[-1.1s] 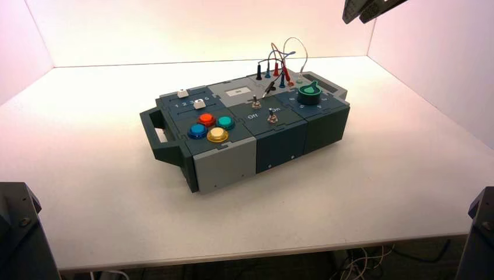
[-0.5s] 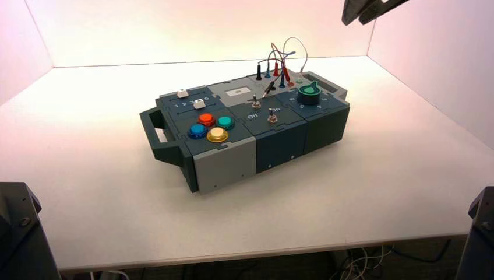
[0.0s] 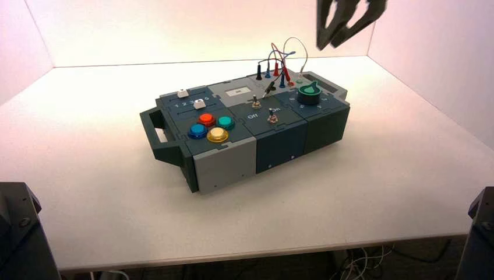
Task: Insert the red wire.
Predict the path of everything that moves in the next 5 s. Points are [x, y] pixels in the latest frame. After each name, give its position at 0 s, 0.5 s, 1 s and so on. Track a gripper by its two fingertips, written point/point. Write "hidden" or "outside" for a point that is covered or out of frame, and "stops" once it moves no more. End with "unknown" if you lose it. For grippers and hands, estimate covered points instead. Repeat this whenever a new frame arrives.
black robot gripper: [320, 50]/[334, 47] [298, 64]/[310, 60] [289, 71]/[300, 65] [286, 73]/[295, 68] [287, 74]/[292, 71] [287, 71]/[291, 68] [286, 63]/[290, 61] [287, 70]/[291, 68] [288, 73]/[292, 70] [289, 75]/[293, 73] [290, 78]/[294, 76]

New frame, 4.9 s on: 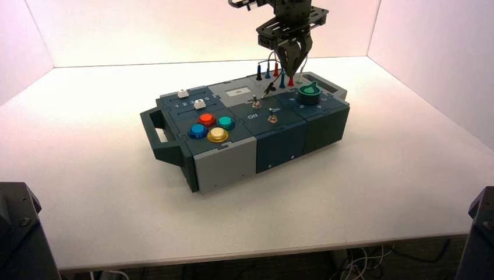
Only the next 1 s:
black robot gripper: [289, 77]/[293, 75] [291, 82]/[299, 79] [292, 58]/[301, 53]

